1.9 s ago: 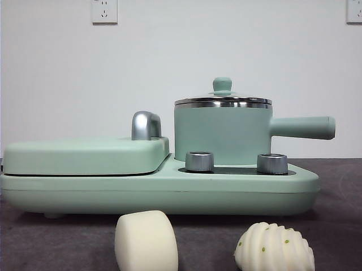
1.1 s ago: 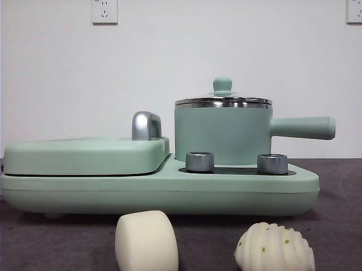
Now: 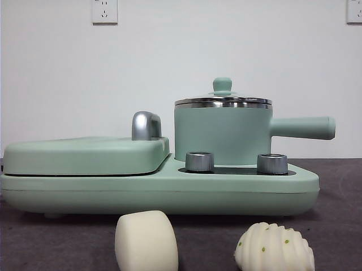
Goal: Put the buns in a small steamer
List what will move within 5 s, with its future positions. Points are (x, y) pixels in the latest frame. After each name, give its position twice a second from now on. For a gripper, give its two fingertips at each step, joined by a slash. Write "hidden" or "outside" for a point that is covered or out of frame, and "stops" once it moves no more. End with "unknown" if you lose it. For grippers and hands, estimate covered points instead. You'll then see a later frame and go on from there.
glass lid with green knob: (223, 95) (223, 95) (223, 95) (223, 95) (223, 95) (223, 95) (223, 95) (223, 95) (223, 95) (229, 60) (174, 64)
left gripper: outside outside outside outside (187, 60)/(227, 37) (198, 75)/(239, 58) (205, 88)/(243, 77) (212, 92)/(244, 85) (216, 91)/(235, 89) (220, 52)/(239, 48) (168, 54)/(185, 54)

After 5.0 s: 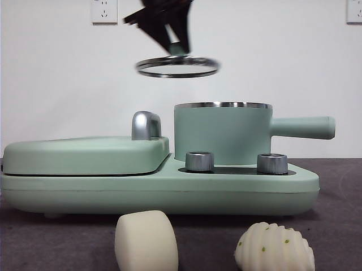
glass lid with green knob: (178, 64) (96, 73) (76, 73) (76, 73) (76, 77) (76, 77) (76, 77) (76, 77) (76, 77) (76, 77) (80, 77)
smooth white bun: (147, 243) (147, 243) (147, 243) (147, 243) (145, 125) (208, 76) hidden hidden hidden hidden hidden
left gripper: (171, 54)/(188, 53) (92, 64)/(107, 65) (72, 65)/(88, 66) (72, 66)/(87, 66) (73, 69)/(88, 70) (73, 69)/(88, 70) (73, 69)/(88, 70) (73, 69)/(88, 70) (73, 69)/(88, 70) (73, 69)/(88, 70) (76, 69)/(91, 70)
right gripper: outside (232, 0)/(269, 41) (121, 161)/(205, 177) (120, 249)/(182, 242) (126, 121)/(167, 119) (198, 75)/(220, 74) (204, 119)/(225, 119) (194, 120)/(225, 124) (181, 86)/(214, 97) (233, 3)/(268, 7) (244, 146)/(295, 139)

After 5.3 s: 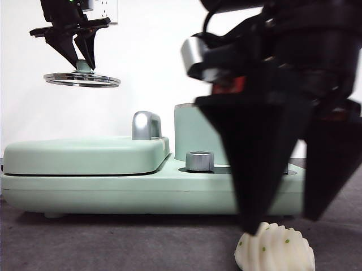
glass lid with green knob: (82, 77) (82, 77) (82, 77) (82, 77) (82, 77) (82, 77) (85, 77) (120, 75) (169, 70) (210, 66) (219, 76)
ridged bun with green flecks: (274, 250) (277, 249) (249, 93) hidden hidden hidden hidden hidden hidden hidden hidden
left gripper: (78, 69)/(93, 70) (78, 69)/(93, 70) (78, 69)/(93, 70) (78, 69)/(93, 70) (78, 69)/(93, 70) (78, 69)/(93, 70) (81, 69)/(97, 70) (116, 67)/(132, 67) (163, 61)/(180, 60) (201, 57)/(221, 54) (210, 68)/(230, 65)
right gripper: (251, 234)/(312, 220) (258, 270)/(300, 254) (239, 102)/(267, 93) (230, 89)/(251, 83) (226, 122)/(243, 118) (220, 114)/(250, 110) (222, 35)/(257, 37) outside outside outside outside

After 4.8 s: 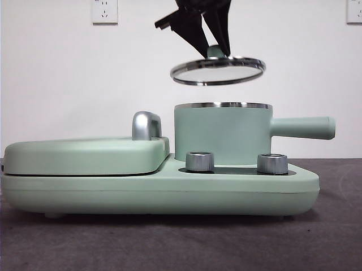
glass lid with green knob: (218, 68) (221, 86) (224, 93) stops
left gripper: (208, 59)/(228, 56) (212, 79)/(232, 77) (216, 90)/(235, 88) (215, 92)/(237, 89) (179, 8)/(215, 0) outside outside outside outside outside outside

